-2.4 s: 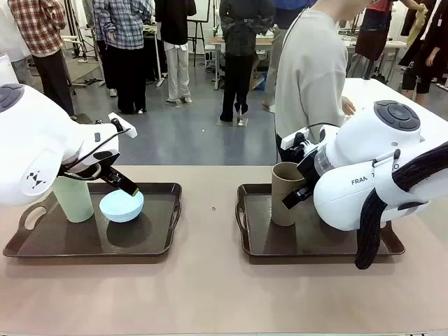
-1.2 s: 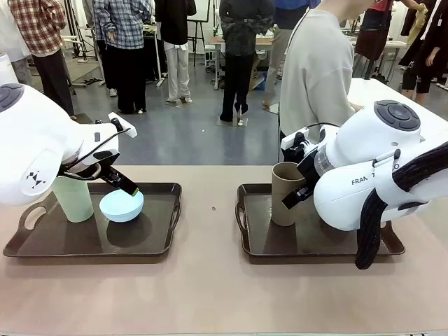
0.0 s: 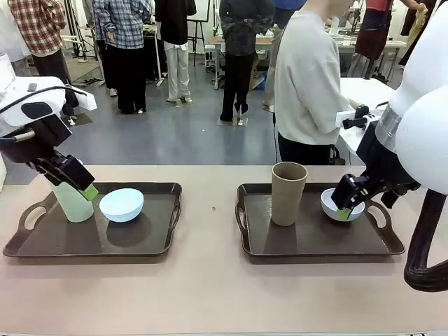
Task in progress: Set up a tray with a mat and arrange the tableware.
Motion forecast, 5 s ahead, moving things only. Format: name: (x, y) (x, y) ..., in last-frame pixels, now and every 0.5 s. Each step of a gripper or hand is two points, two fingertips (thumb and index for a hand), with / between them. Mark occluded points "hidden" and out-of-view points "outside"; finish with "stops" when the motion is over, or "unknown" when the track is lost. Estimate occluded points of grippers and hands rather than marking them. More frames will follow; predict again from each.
beige cloth mat: hidden hidden (349, 121) (332, 122) (309, 124) (282, 131) (280, 145) (292, 150) stops
hand on the left: outside outside (358, 114)/(368, 116) (327, 118)/(333, 121) (293, 122)/(295, 126) (255, 125)/(256, 133) (251, 136)/(250, 143) (265, 143)/(260, 148) stops
hand on the right: outside outside (359, 107)/(370, 111) (340, 110)/(347, 113) (319, 114)/(324, 117) (298, 120)/(305, 123) (302, 136)/(307, 141) (316, 144)/(323, 148) (317, 145)/(324, 149) (317, 146)/(323, 150) (315, 140)/(321, 144)
robot's left gripper: (93, 197)/(65, 183) (94, 199)/(68, 186) (62, 178)/(46, 178) (2, 140)/(4, 167) outside outside stops
robot's right gripper: (384, 205)/(342, 215) (373, 209)/(333, 217) (430, 186)/(403, 166) outside outside outside outside stops

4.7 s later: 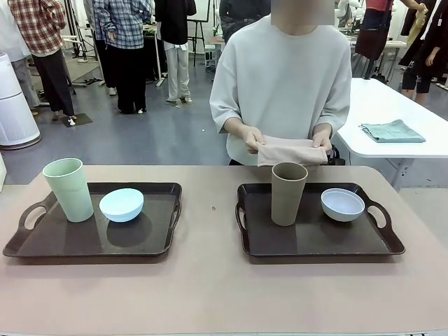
beige cloth mat: (291, 151) (291, 146) (290, 140) (294, 139) (305, 142) (299, 142) (288, 142) (286, 143) (291, 144) (299, 144) (304, 144)
hand on the left: (263, 143)/(260, 148) (263, 140)/(259, 146) (263, 138)/(259, 144) (268, 135)/(265, 142) (280, 130)/(281, 141) (285, 119)/(283, 132) (289, 108)/(281, 120) (288, 113)/(281, 121) (280, 116)/(275, 123) (268, 119)/(265, 126) (257, 118)/(255, 126)
hand on the right: (316, 146)/(322, 150) (314, 136)/(321, 140) (313, 126)/(319, 130) (311, 118)/(317, 122) (307, 114)/(314, 117) (299, 114)/(304, 119) (289, 116)/(292, 123) (290, 114)/(292, 124) (303, 115)/(307, 125) (326, 118)/(331, 126) (344, 122)/(351, 128)
robot's left gripper: outside outside (19, 116)/(11, 139) (109, 144)/(100, 139) (173, 167)/(164, 149) (180, 172)/(170, 153) (185, 168)/(176, 149) (229, 168)/(225, 149) (250, 178)/(247, 159) (249, 180)/(248, 161) (250, 193)/(250, 175)
robot's right gripper: outside outside outside outside/(427, 146) (434, 183)/(391, 170) (432, 183)/(390, 168) (427, 180)/(386, 167) (400, 182)/(363, 178) (387, 183)/(352, 179) (385, 187)/(351, 183) (380, 200)/(347, 196)

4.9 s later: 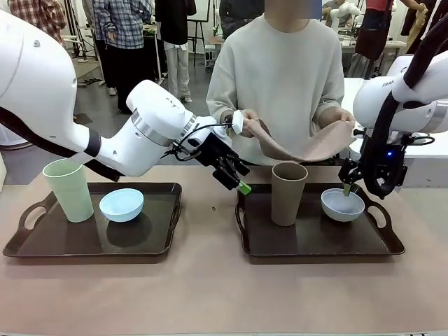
tall brown cup: (288, 194) (288, 194) (288, 194) (288, 194) (288, 194) (288, 194) (288, 194) (293, 192) (294, 189) stops
beige cloth mat: (305, 145) (299, 141) (292, 137) (286, 137) (280, 139) (279, 142) (289, 141) (293, 139) stops
hand on the left: (258, 120)/(256, 128) (252, 109)/(248, 116) (246, 97)/(240, 105) (257, 98)/(252, 105) (274, 101)/(268, 107) (286, 106)/(281, 111) (293, 106)/(290, 112) (293, 108)/(288, 113) (287, 113)/(288, 117) (266, 114)/(267, 118) (241, 114)/(242, 118)
hand on the right: (344, 120)/(351, 127) (344, 127)/(351, 131) (344, 134)/(351, 136) (326, 124)/(330, 128) (302, 111)/(304, 117) (288, 106)/(290, 112) (300, 111)/(303, 116) (298, 108)/(299, 115) (296, 116)/(296, 120) (318, 117)/(318, 123) (346, 116)/(346, 125)
robot's left gripper: (250, 192)/(250, 174) (254, 200)/(256, 181) (263, 200)/(261, 182) (275, 206)/(273, 186) (276, 207)/(274, 189) (278, 208)/(277, 189) (284, 215)/(283, 195) (295, 214)/(294, 195) (300, 208)/(299, 204) (299, 210)/(299, 200) (299, 209)/(298, 194)
robot's right gripper: (380, 199)/(347, 195) (379, 204)/(346, 200) (377, 207)/(345, 204) (376, 208)/(344, 204) (375, 208)/(344, 204) (374, 207)/(343, 203) (373, 208)/(341, 203) (369, 208)/(338, 203) (355, 211)/(350, 210) (355, 211)/(352, 210) (354, 208)/(352, 207)

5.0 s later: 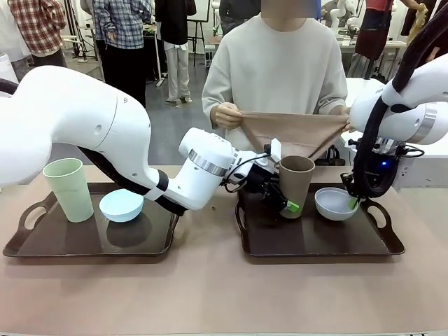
tall brown cup: (295, 187) (302, 144) (311, 125) (309, 129) (309, 129) (309, 129) (309, 129) (309, 129) (309, 129) (303, 139) (290, 163)
pale lavender bowl: (336, 204) (360, 160) (386, 155) (387, 155) (387, 155) (387, 155) (387, 155) (387, 155) (387, 155) (378, 162) (354, 179)
beige cloth mat: (294, 139) (300, 113) (297, 100) (303, 142) (319, 175) (325, 205) (326, 234) stops
hand on the left: (241, 114)/(242, 118) (237, 73)/(244, 69) (233, 50)/(239, 46) (232, 119)/(236, 123) (240, 168)/(244, 175) (249, 216)/(250, 224) (252, 210)/(245, 231) (245, 162)/(243, 170) (228, 166)/(224, 173) (227, 170)/(223, 176) outside
hand on the right: (346, 116)/(346, 125) (371, 61)/(366, 66) (371, 42)/(367, 48) (383, 103)/(384, 112) (404, 165)/(399, 175) (413, 218)/(420, 225) (398, 216)/(413, 229) (333, 161)/(333, 169) (317, 165)/(319, 172) (316, 168)/(319, 175) (320, 165)/(323, 172)
robot's left gripper: (299, 209)/(298, 194) (306, 172)/(302, 153) (313, 157)/(306, 136) (310, 161)/(304, 140) (310, 161)/(304, 139) (310, 161)/(304, 139) (310, 161)/(304, 139) (310, 161)/(304, 139) (310, 161)/(304, 139) (309, 166)/(303, 145) (296, 192)/(292, 173)
robot's right gripper: (354, 208)/(352, 207) (379, 165)/(378, 165) (410, 159)/(408, 159) (410, 159)/(408, 159) (410, 159)/(408, 159) (410, 159)/(408, 159) (410, 159)/(408, 159) (410, 159)/(408, 159) (410, 159)/(408, 159) (406, 162)/(405, 161) (374, 182)/(372, 182)

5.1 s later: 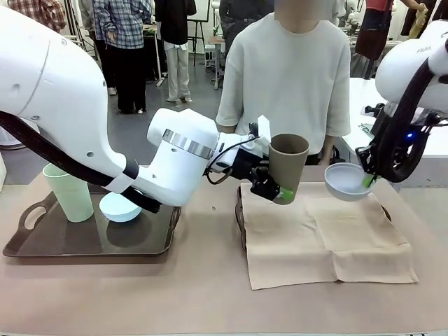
tall brown cup: (287, 168) (286, 171) (282, 174) (283, 187) (283, 190) stops
pale lavender bowl: (349, 182) (347, 183) (348, 188) (338, 203) (335, 208) (335, 210) stops
hand on the left: outside outside outside (234, 167)/(230, 174) outside outside outside outside outside (386, 121)/(392, 125) (378, 100)/(381, 105)
hand on the right: (321, 165)/(324, 171) (309, 168)/(312, 174) outside (291, 153)/(293, 159) outside outside outside outside outside outside outside
robot's left gripper: (293, 195)/(289, 175) (291, 198)/(287, 179) (287, 201)/(286, 181) (288, 213)/(287, 194) (289, 217)/(287, 198) (289, 218)/(287, 198) (285, 216)/(282, 196) (271, 217)/(266, 198) (235, 217)/(230, 197) (198, 195)/(183, 173) (218, 187)/(193, 173)
robot's right gripper: (370, 185)/(368, 185) (367, 188)/(365, 188) (366, 193)/(365, 193) (355, 207)/(354, 207) (351, 218)/(350, 218) (361, 216)/(340, 214) (367, 211)/(346, 209) (389, 202)/(359, 199) (408, 189)/(373, 186) (402, 186)/(368, 185) (398, 184)/(364, 183)

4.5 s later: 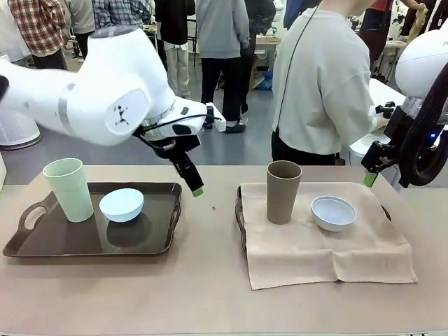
teal cloth mat: hidden hidden (352, 93) (338, 98) (321, 105) (284, 110) (230, 113) (177, 112) (163, 116) (145, 126) (120, 132)
hand on the left: (386, 121)/(392, 125) (378, 100)/(381, 105) (370, 78)/(370, 86) (347, 82)/(345, 91) (320, 92)/(315, 103) (275, 98)/(269, 109) (217, 99)/(210, 108) (167, 96)/(162, 100) (152, 99)/(151, 103) (133, 108)/(130, 112) (106, 116)/(99, 120)
hand on the right: outside outside outside outside (311, 100)/(316, 107) (287, 103)/(289, 111) (243, 108)/(239, 116) (185, 111)/(184, 121) (165, 116)/(166, 126) (151, 125)/(153, 136) (133, 128)/(135, 138)
robot's left gripper: (198, 195)/(183, 173) (218, 187)/(193, 173) (223, 183)/(197, 171) (224, 184)/(197, 171) (202, 160)/(170, 151) (104, 149)/(69, 149) (64, 148)/(29, 152) (60, 146)/(27, 152) outside outside outside
robot's right gripper: (402, 186)/(368, 185) (398, 184)/(364, 183) (399, 182)/(365, 181) (399, 182)/(365, 181) (408, 181)/(373, 178) (446, 181)/(407, 175) outside/(440, 175) outside/(447, 175) outside outside outside

